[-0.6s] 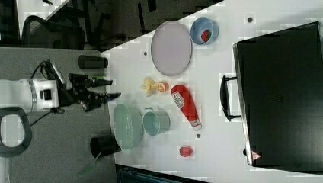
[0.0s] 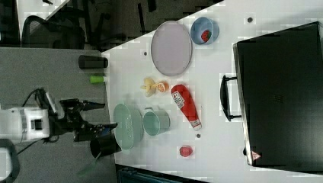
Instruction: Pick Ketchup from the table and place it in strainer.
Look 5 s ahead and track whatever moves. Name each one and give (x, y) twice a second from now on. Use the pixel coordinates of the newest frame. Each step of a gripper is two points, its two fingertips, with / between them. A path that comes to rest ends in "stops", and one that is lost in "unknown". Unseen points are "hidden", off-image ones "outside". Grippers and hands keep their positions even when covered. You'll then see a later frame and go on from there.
red ketchup bottle: (186, 105) (186, 105) (186, 105) (186, 105) (186, 103) (180, 101) (149, 103) (118, 104) (111, 110) (118, 120) (122, 122)
black two-finger gripper: (105, 105)/(117, 125) (145, 108)/(154, 115) (168, 107)/(175, 108) (176, 101)/(182, 101) (184, 102)/(190, 103) (184, 105)/(190, 105) (155, 106)/(160, 107) (125, 108)/(130, 108) (117, 115)/(121, 115) (121, 125)/(125, 126) (113, 123)/(119, 127)

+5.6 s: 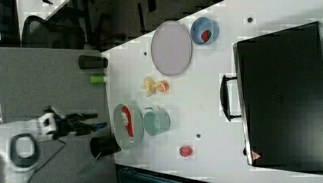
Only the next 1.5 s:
black two-finger gripper: (97, 116)/(107, 124) (103, 111)/(113, 125) (109, 106)/(119, 125) (114, 102)/(124, 126)

